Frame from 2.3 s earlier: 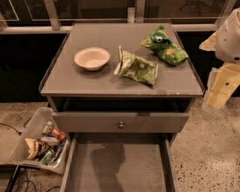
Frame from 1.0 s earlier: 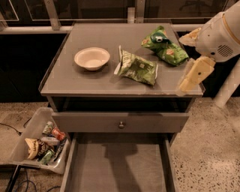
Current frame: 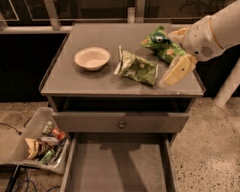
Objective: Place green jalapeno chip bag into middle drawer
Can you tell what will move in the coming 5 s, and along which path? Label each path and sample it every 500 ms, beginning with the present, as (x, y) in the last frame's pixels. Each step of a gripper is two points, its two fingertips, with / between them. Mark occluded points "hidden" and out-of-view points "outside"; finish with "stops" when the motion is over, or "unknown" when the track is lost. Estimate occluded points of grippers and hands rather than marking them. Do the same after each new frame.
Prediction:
green jalapeno chip bag: (136, 67) (136, 67) (136, 67) (136, 67) (136, 67) (136, 66) (135, 65) (135, 63) (135, 63) (138, 64) (142, 65)
robot gripper with yellow fingers: (162, 85)/(168, 36) (153, 85)/(160, 38) (147, 85)/(155, 40) (142, 84)/(151, 43) (136, 83)/(146, 47) (133, 81)/(141, 52) (133, 77)/(139, 57) (134, 73)/(137, 62) (134, 71)/(137, 63) (136, 72)/(139, 64) (141, 73)/(144, 64)

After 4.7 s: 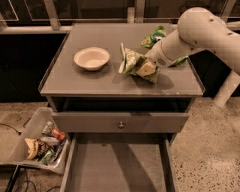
green jalapeno chip bag: (138, 64) (144, 65) (151, 68) (159, 78) (166, 91) (163, 102) (159, 112) (152, 125) (147, 139) (142, 148) (139, 149)
robot gripper with yellow fingers: (137, 73)/(140, 64) (143, 74)/(146, 64) (149, 77)/(152, 68) (157, 88)/(160, 78) (164, 101)/(167, 89) (161, 111)/(164, 99) (158, 121)/(161, 110) (151, 134)/(154, 123) (147, 148)/(149, 138) (142, 156)/(145, 147) (138, 156)/(141, 148)

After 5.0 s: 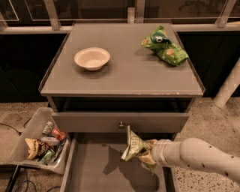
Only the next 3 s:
green jalapeno chip bag: (139, 149) (136, 151) (131, 153) (129, 154) (127, 155) stops
robot gripper with yellow fingers: (138, 156)/(141, 148) (135, 158)/(138, 150) (130, 159)/(133, 152) (128, 160)/(131, 153) (127, 161)/(129, 155) stops

